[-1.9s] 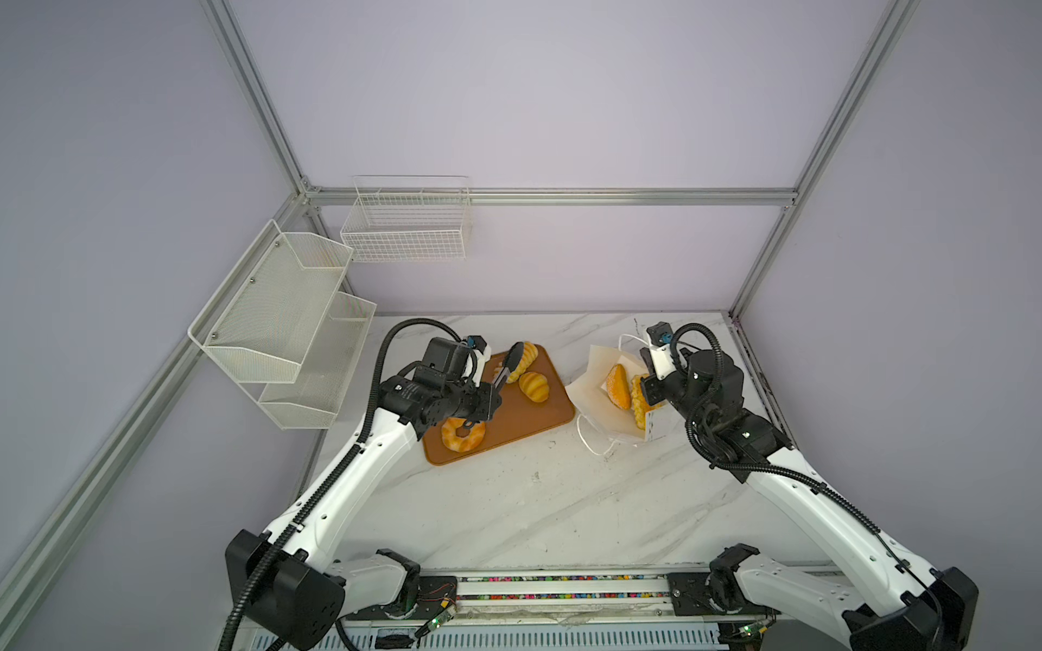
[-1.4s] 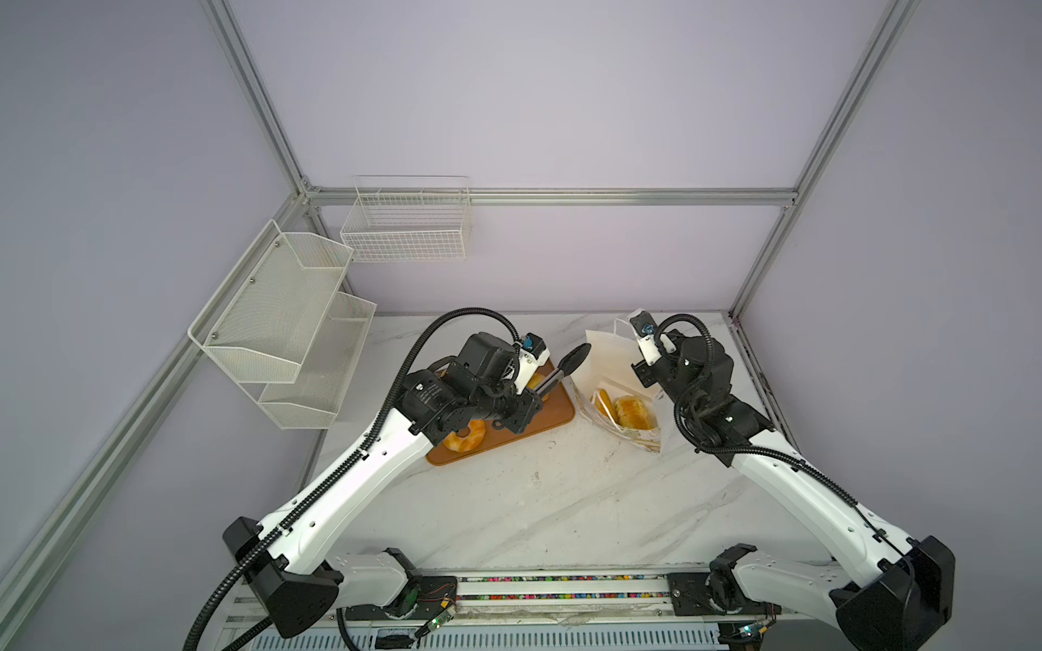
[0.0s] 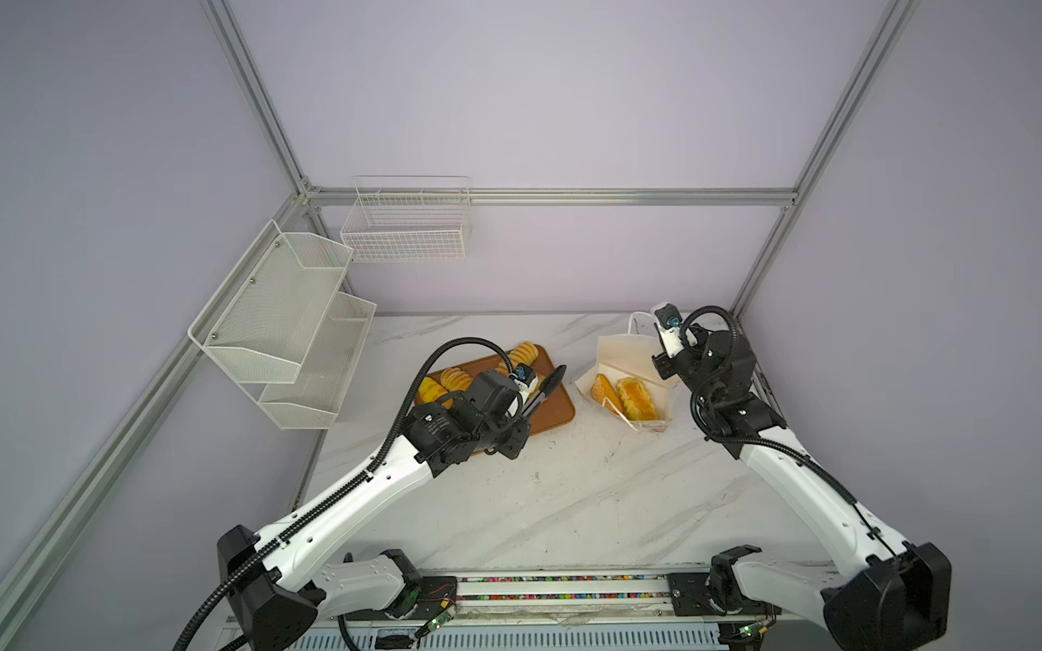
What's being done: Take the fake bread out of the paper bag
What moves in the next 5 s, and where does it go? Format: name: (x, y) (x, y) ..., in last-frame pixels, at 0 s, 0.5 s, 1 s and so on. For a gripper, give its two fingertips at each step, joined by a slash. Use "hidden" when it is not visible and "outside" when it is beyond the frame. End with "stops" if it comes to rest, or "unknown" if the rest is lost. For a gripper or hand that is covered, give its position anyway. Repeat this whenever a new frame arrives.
paper bag: (628, 382) (640, 400) (624, 382) (615, 366) (609, 367) (592, 386) (598, 400) (600, 401) stops
flat oval bread: (606, 392) (637, 415) (604, 395) (605, 370) (603, 372) hidden hidden hidden hidden hidden hidden
long golden bread loaf: (637, 399) (654, 420) (632, 400) (629, 376) (625, 379) (607, 385) (607, 389) hidden hidden hidden hidden
robot's left gripper: (518, 422)/(527, 428) (535, 469)/(544, 474) (565, 465)/(573, 469) (564, 439)/(572, 442) (533, 447)/(542, 450) (491, 450)/(500, 453) (497, 459)/(507, 465) (545, 461)/(554, 467) (580, 438)/(590, 439) (584, 441)/(593, 440) (583, 449)/(591, 448)
robot's right gripper: (656, 323)/(656, 323) (652, 350)/(652, 350) (638, 323)/(638, 323) (630, 327)/(630, 327) (619, 346)/(619, 345) (595, 375)/(595, 375) (597, 380)/(597, 380) (591, 382)/(591, 382) stops

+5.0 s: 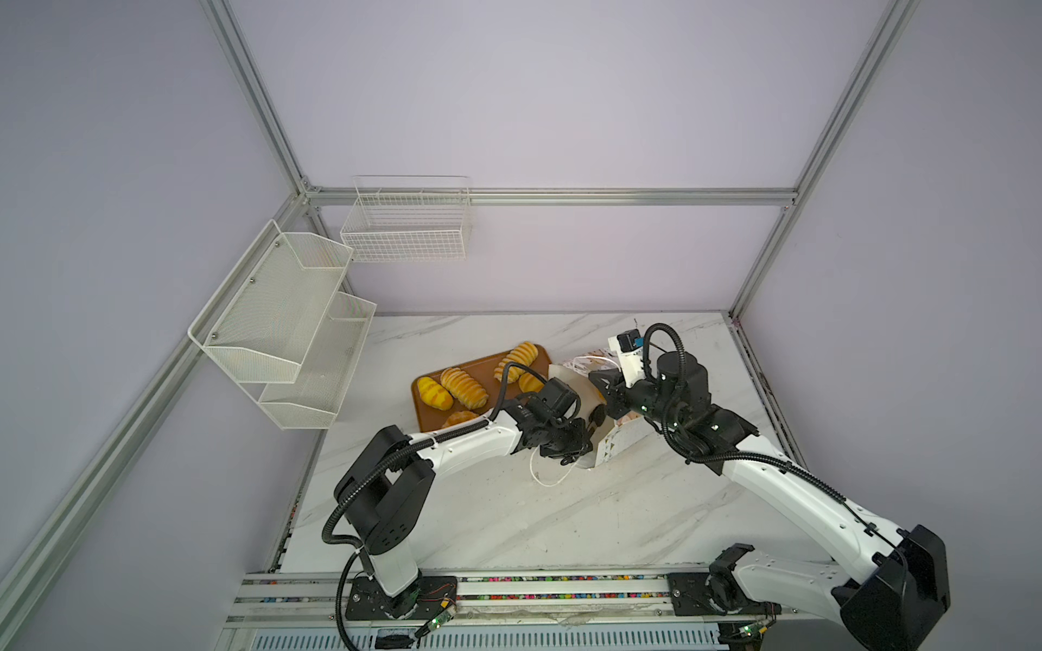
robot's left gripper: (583, 449)/(591, 448) (576, 440)/(589, 437) (581, 435)/(596, 432) (592, 421)/(608, 417) (595, 424)/(603, 422) (585, 417)/(593, 416) (565, 435)/(573, 434) (576, 458)/(585, 457) (579, 448)/(594, 445) stops
robot's right gripper: (589, 375)/(589, 375) (583, 380)/(583, 380) (580, 382)/(580, 382) (576, 378)/(576, 378) (577, 377)/(577, 377) (588, 371)/(588, 371) (592, 376)/(592, 376) (593, 385)/(593, 385) (591, 387)/(591, 387) (593, 395)/(593, 395) (592, 395)/(592, 395)

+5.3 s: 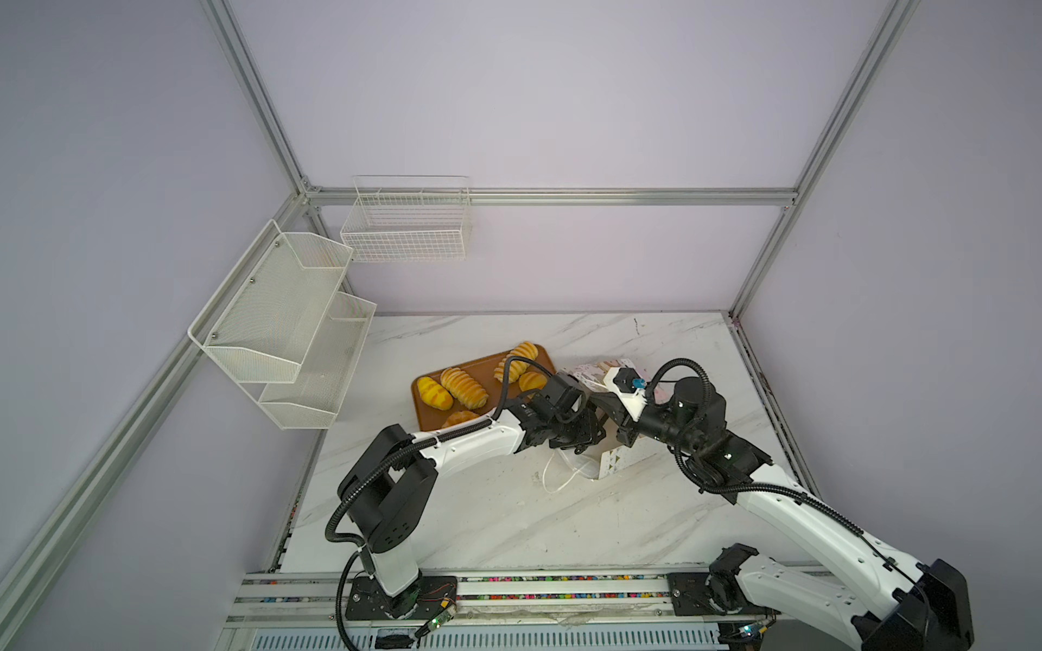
robot's left gripper: (588, 437)/(604, 434) (595, 431)/(611, 428) (599, 427)/(608, 425) (581, 425)/(590, 423) (581, 451)/(590, 451) (583, 452)/(598, 450) (586, 452)/(600, 449) (588, 438)/(599, 436) stops

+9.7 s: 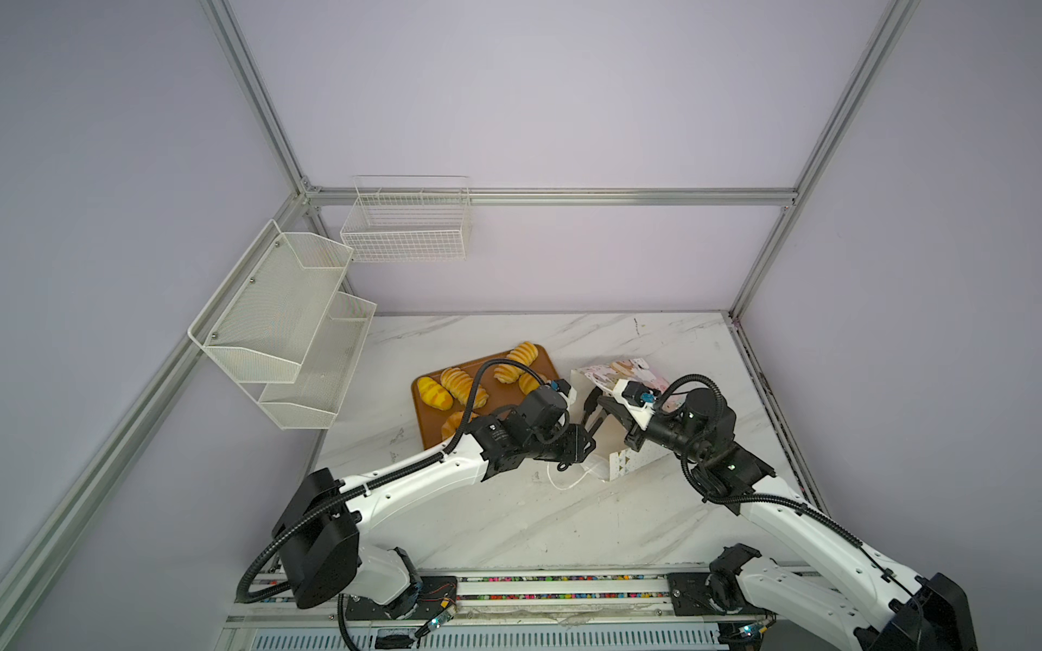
paper bag: (617, 417) (617, 418) (619, 416) (620, 414) (619, 413) (614, 411) (617, 404) (619, 400) (619, 391) (614, 391) (609, 392)
flat oval bread: hidden hidden hidden hidden hidden hidden (594, 394) (586, 387) (563, 376) (515, 369) (506, 410)
robot's left gripper: (579, 445)/(594, 446) (587, 460)/(603, 461) (594, 444)/(613, 444) (604, 435)/(621, 434) (607, 427)/(615, 426) (588, 428)/(597, 427) (565, 438)/(574, 438) (556, 436)/(564, 436) (533, 428)/(542, 428) (496, 426)/(505, 424) (492, 451)/(501, 450)
robot's right gripper: (599, 399)/(599, 399) (598, 399)/(598, 399) (596, 398)/(596, 398) (593, 396)/(593, 396) (598, 390)/(598, 390) (601, 386)/(601, 386) (601, 384)/(602, 384) (599, 376)/(599, 376) (595, 367)/(596, 367) (595, 365)/(595, 364) (603, 360)/(603, 360)

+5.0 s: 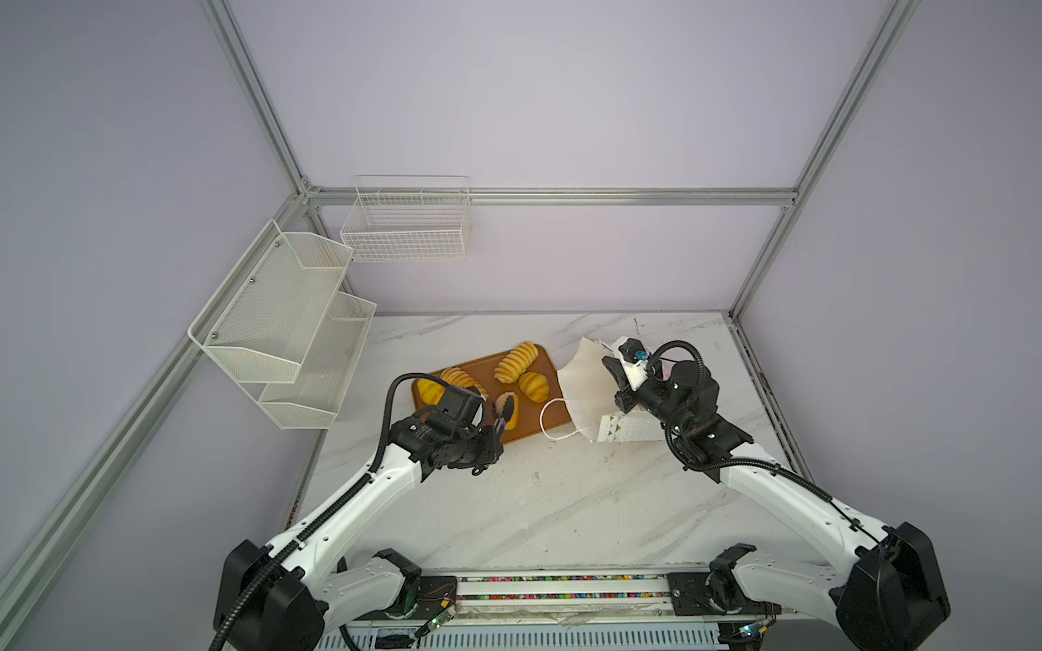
paper bag: (609, 392) (609, 395) (609, 395) (609, 395) (609, 396) (607, 401) (605, 406) (604, 411) (608, 423) (616, 429) (617, 418)
long golden bread loaf: hidden hidden hidden hidden hidden hidden (620, 408) (620, 414) (619, 430) (622, 429) (622, 412)
robot's left gripper: (492, 451)/(501, 450) (484, 442)/(494, 443) (476, 440)/(486, 442) (470, 444)/(488, 447) (468, 442)/(488, 445) (465, 438)/(485, 440) (487, 412)/(498, 414) (534, 431)/(543, 437) (566, 450)/(575, 457) (569, 451)/(580, 459) (568, 459)/(578, 465)
robot's right gripper: (603, 360)/(603, 360) (602, 367)/(602, 367) (601, 369)/(601, 369) (601, 370)/(601, 370) (601, 370)/(601, 370) (600, 371)/(600, 371) (608, 375)/(608, 375) (611, 378)/(611, 378) (614, 384)/(614, 383) (622, 393)/(623, 393) (627, 370)/(627, 370)

